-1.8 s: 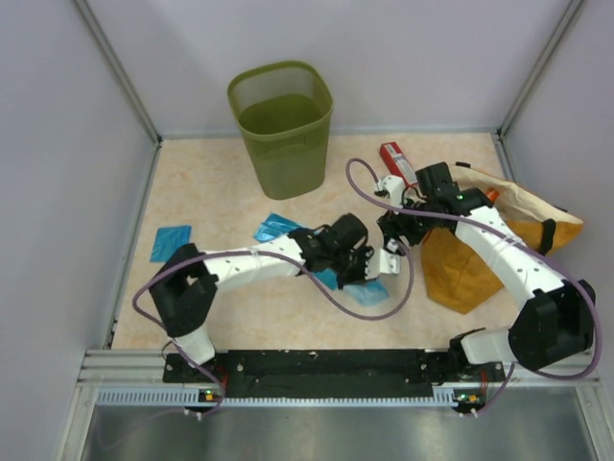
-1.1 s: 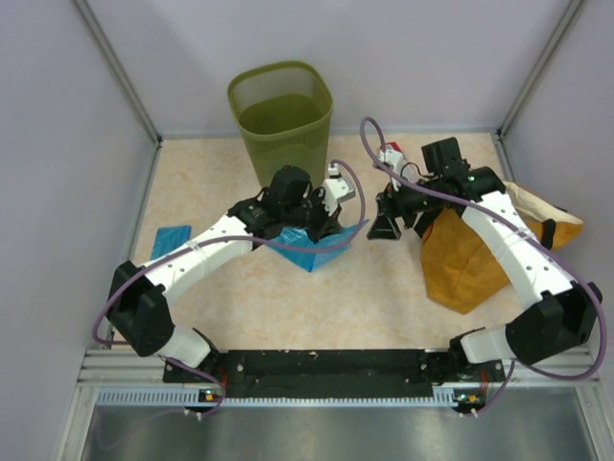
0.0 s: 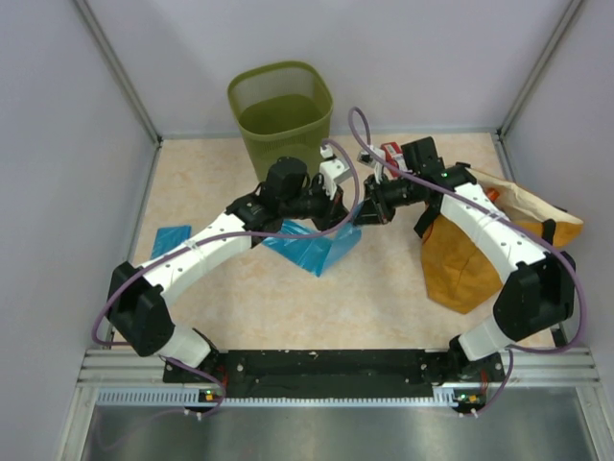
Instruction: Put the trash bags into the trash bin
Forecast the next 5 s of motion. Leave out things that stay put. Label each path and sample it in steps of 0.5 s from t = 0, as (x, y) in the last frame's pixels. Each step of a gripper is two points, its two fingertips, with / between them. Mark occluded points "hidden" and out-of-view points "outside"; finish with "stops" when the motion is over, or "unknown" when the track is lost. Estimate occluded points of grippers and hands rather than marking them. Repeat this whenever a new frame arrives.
blue plastic trash bag: (314, 245) (317, 235) (321, 237) (323, 237) (328, 241) (330, 242) (331, 244) (331, 245) (332, 245) (332, 246) (324, 246)
robot's left gripper: (353, 219)/(353, 219) (334, 209)/(334, 209) (320, 210)/(320, 210) (319, 223)/(319, 223) (320, 230)/(320, 230) (337, 232)/(341, 250) (366, 231)/(369, 250) (371, 242)/(371, 242) (353, 237)/(353, 237) (346, 237)/(346, 237) (338, 229)/(338, 229)
robot's right gripper: (352, 224)/(352, 223) (375, 232)/(375, 232) (391, 222)/(392, 222) (398, 221)/(399, 220) (404, 221)/(404, 220) (403, 222)/(403, 221) (400, 229)/(401, 228) (403, 234)/(404, 234) (411, 232)/(411, 232) (415, 234)/(416, 234) (413, 238)/(415, 235)

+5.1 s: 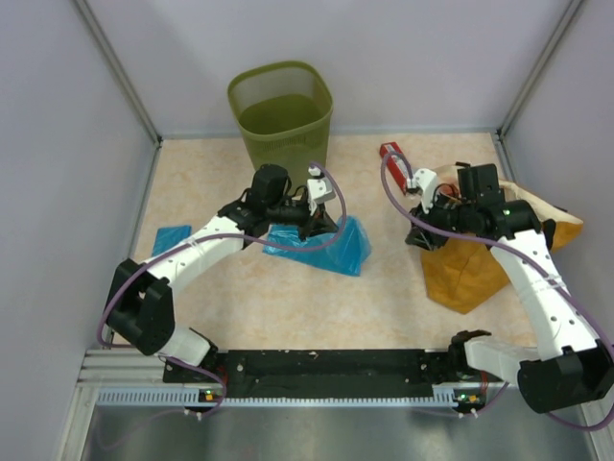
robot's left gripper: (338, 229)/(338, 229) (340, 232)/(340, 232) (340, 233)/(340, 233) (341, 233)/(341, 233) (341, 233)/(341, 233) (341, 233)/(341, 233) (337, 218)/(341, 233) (355, 231)/(355, 252) (356, 230)/(356, 248) (356, 230)/(357, 248) (360, 233)/(360, 249)
robot's right gripper: (407, 240)/(412, 232) (364, 225)/(370, 214) (360, 226)/(364, 219) (361, 228)/(365, 221) (363, 227)/(367, 221) (365, 224)/(365, 224) (366, 225)/(366, 225) stops

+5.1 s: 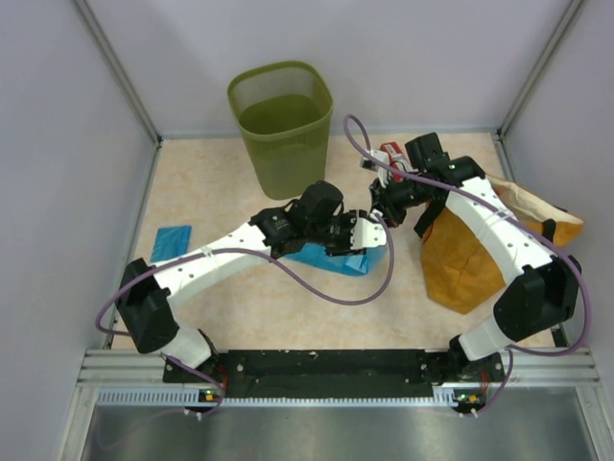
blue plastic trash bag: (326, 249) (325, 249) (324, 248) (324, 249) (325, 249) (323, 248) (320, 248) (319, 248) (317, 248) (312, 248) (312, 249)
robot's left gripper: (360, 233)/(360, 249) (360, 231)/(360, 245) (363, 236)/(363, 236) (357, 252)/(357, 252) (357, 236)/(357, 245) (366, 228)/(366, 242) (364, 224)/(364, 233) (364, 235)/(364, 235) (353, 243)/(353, 243) (336, 257)/(336, 257) (333, 264)/(333, 264)
robot's right gripper: (364, 229)/(365, 228) (364, 229)/(365, 229) (364, 229)/(365, 229) (371, 224)/(371, 224) (370, 226)/(371, 226) (369, 227)/(370, 227) (369, 229)/(369, 229) (373, 228)/(373, 228) (376, 227)/(376, 227) (385, 224)/(386, 224) (359, 234)/(366, 222)

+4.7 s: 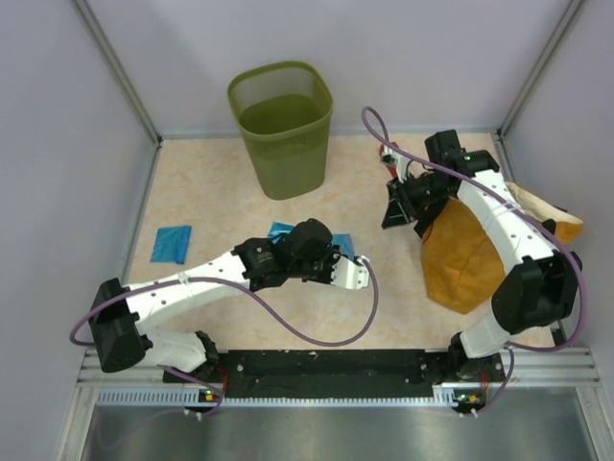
robot's left gripper: (332, 263)/(332, 263) (335, 265)/(335, 265) (338, 261)/(338, 261) (338, 261)/(338, 261) (339, 257)/(339, 257) (332, 257)/(332, 257) (323, 282)/(323, 282) (321, 286)/(321, 286) (318, 275)/(318, 275) (318, 264)/(318, 264) (356, 281)/(356, 281)
robot's right gripper: (382, 227)/(384, 224) (352, 235)/(359, 221) (345, 247)/(351, 233) (342, 253)/(347, 243) (343, 253)/(343, 252) (364, 232)/(364, 232) (387, 204)/(387, 204) (352, 220)/(358, 210) (335, 224)/(341, 210) (333, 237)/(339, 221) (364, 206)/(376, 193)

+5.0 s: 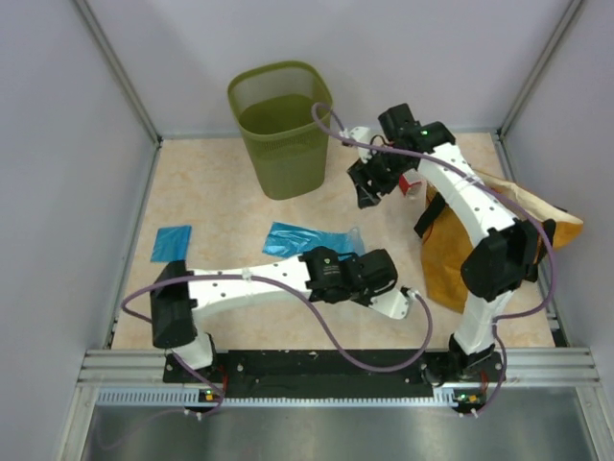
blue plastic trash bag: (318, 250) (328, 260) (332, 260) (338, 261) (344, 262) (345, 262) (340, 246) (342, 218) (354, 198) stops
robot's left gripper: (354, 277)/(354, 277) (389, 296)/(388, 300) (388, 279)/(386, 305) (347, 234)/(353, 260) (327, 231)/(334, 257) (320, 234)/(328, 259) (329, 234)/(338, 253) (333, 203)/(346, 216) (338, 194)/(347, 198) (358, 198)/(368, 200) (360, 189)/(372, 189)
robot's right gripper: (359, 207)/(371, 193) (385, 223)/(398, 210) (386, 229)/(400, 217) (379, 238)/(391, 222) (369, 248)/(380, 232) (371, 245)/(372, 243) (369, 217)/(369, 216) (370, 170)/(370, 170) (377, 143)/(377, 142) stops

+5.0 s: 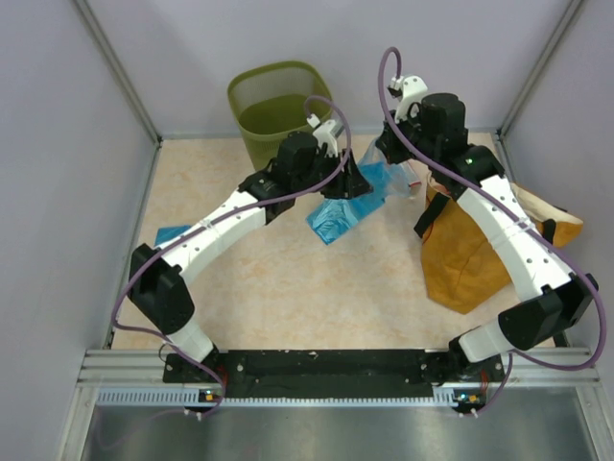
blue plastic trash bag: (358, 195) (357, 196) (356, 197) (352, 198) (350, 199) (342, 202) (324, 211) (318, 218) (322, 222) (324, 226) (327, 229)
robot's left gripper: (360, 188)/(373, 188) (362, 189)/(374, 189) (364, 182)/(370, 183) (348, 181)/(348, 181) (328, 178)/(328, 178) (314, 181)/(314, 181) (302, 180)/(302, 180) (315, 183)/(315, 183) (322, 193)/(322, 193) (323, 197)/(323, 197) (324, 201)/(324, 201)
robot's right gripper: (377, 142)/(377, 142) (375, 143)/(376, 143) (376, 146)/(377, 146) (386, 153)/(387, 152) (398, 158)/(398, 158) (404, 159)/(405, 159) (418, 153)/(419, 153) (356, 199)/(371, 175) (337, 210)/(346, 188) (342, 216)/(348, 190) (345, 212)/(350, 188)

